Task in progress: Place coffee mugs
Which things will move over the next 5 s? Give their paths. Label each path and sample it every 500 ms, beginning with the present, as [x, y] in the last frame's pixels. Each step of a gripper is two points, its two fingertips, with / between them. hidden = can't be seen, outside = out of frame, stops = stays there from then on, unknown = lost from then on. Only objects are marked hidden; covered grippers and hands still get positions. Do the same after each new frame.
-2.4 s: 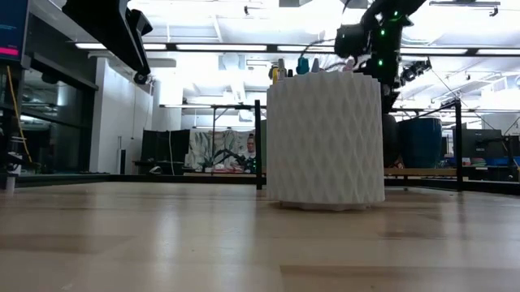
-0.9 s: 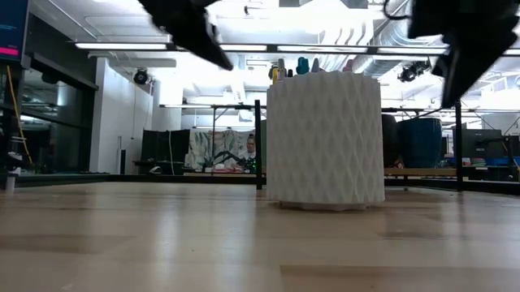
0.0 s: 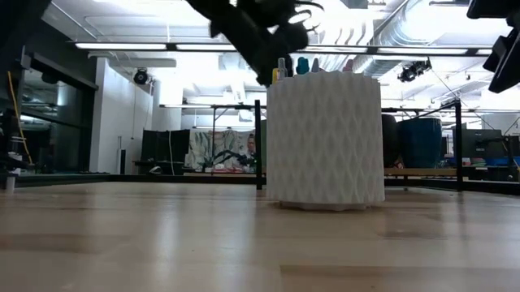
left gripper: [274, 93]/[278, 92] [283, 102]/[287, 100] [283, 106]/[287, 104] [281, 109]/[285, 107] [281, 109]/[285, 108] [289, 89]/[293, 87] [228, 95]/[231, 94] [165, 103]/[168, 102] [156, 103]/[159, 100] [158, 107]/[161, 104] [158, 107]/[161, 104]
right gripper: [489, 90]/[493, 92] [488, 89]/[492, 92] [486, 88]/[490, 91] [485, 88]/[490, 91] [454, 82]/[458, 86] [399, 90]/[403, 94] [354, 94]/[358, 97] [343, 102]/[347, 104] [338, 109]/[343, 111] [337, 112]/[342, 114] [344, 118]/[349, 120]

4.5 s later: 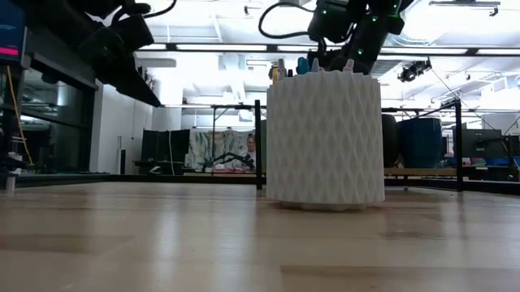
right gripper: [337, 112]/[342, 114] [344, 118]/[349, 120] [344, 118]/[349, 120] [333, 103]/[338, 105] [329, 97]/[334, 99] [334, 106]/[339, 108] [335, 110]/[340, 111] [336, 111]/[340, 113] [336, 111]/[340, 113] [335, 112]/[341, 113] [335, 115]/[343, 117]

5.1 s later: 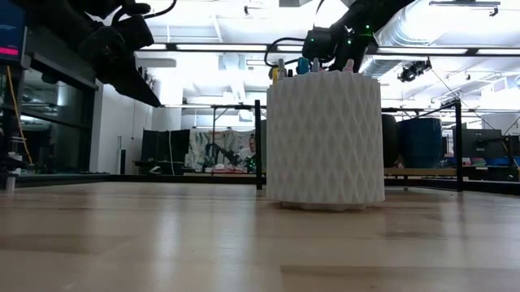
right gripper: [335, 116]/[343, 118] [333, 115]/[344, 117] [329, 95]/[340, 97] [351, 67]/[356, 72] [358, 68]/[387, 72] [381, 84]/[406, 112] [396, 87]/[421, 116] [409, 74]/[428, 109] [416, 62]/[433, 102] stops

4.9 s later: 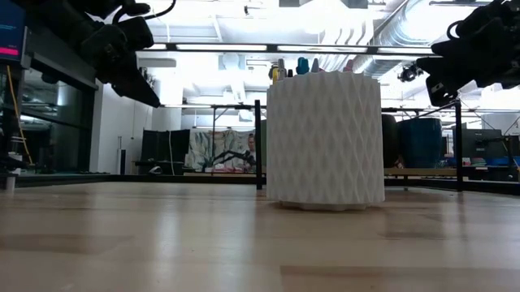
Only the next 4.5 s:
left gripper: [156, 107]/[160, 104] [156, 107]/[160, 104] [155, 89]/[160, 89] [139, 14]/[149, 24] [104, 3]/[117, 8] [105, 11]/[119, 23] [112, 22]/[125, 32] [119, 36]/[130, 45] stops

